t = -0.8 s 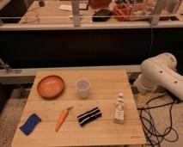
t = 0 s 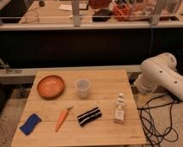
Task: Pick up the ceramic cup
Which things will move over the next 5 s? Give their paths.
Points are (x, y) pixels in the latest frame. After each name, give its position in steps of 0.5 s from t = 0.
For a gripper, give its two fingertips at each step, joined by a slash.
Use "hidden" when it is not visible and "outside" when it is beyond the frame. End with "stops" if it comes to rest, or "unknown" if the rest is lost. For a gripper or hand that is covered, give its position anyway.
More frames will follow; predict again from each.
robot's right gripper: (141, 106)/(136, 85) (141, 106)/(136, 85) (134, 103)/(129, 83) (127, 100)/(120, 81) (109, 97)/(97, 81) (101, 95)/(86, 83) (99, 96)/(84, 85) (98, 96)/(83, 86) (96, 95)/(81, 85) (95, 94)/(80, 84) (93, 92)/(80, 84)

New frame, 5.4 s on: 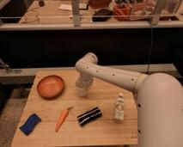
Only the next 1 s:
translucent white cup: (82, 87) (81, 85) (80, 84)
robot's right gripper: (89, 91)/(82, 86) (86, 88)/(85, 87) (87, 85)/(85, 84)

